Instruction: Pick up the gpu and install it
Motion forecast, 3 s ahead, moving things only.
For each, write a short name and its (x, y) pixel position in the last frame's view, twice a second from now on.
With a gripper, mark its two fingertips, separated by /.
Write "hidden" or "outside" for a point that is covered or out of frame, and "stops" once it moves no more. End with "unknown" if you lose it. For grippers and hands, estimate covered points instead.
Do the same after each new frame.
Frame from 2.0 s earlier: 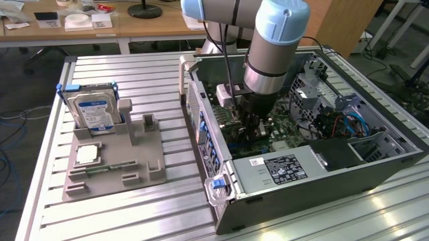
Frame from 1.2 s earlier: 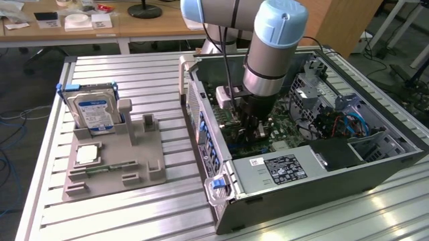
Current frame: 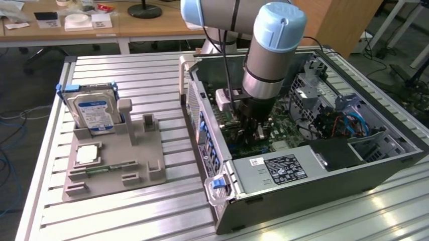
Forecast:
gripper: (242, 138)/(246, 146) (244, 135)/(247, 142) (246, 130)/(249, 138) (247, 126)/(251, 133) (249, 123)/(252, 130) (250, 125)/(251, 127) (250, 126)/(251, 126)

